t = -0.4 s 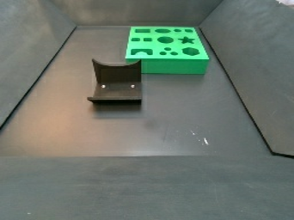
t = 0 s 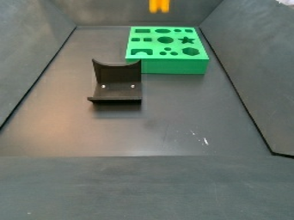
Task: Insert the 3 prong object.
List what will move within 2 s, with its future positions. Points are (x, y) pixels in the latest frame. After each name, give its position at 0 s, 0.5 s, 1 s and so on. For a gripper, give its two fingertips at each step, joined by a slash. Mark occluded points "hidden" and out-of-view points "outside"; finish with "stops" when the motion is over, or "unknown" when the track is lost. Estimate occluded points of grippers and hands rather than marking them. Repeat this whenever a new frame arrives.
orange three-prong object: (159, 6) (164, 17) (165, 23) (168, 29) (171, 31)
robot gripper: outside (150, 11)/(179, 11) (151, 20)/(180, 20) (155, 28)/(183, 28) (158, 30)/(186, 30)

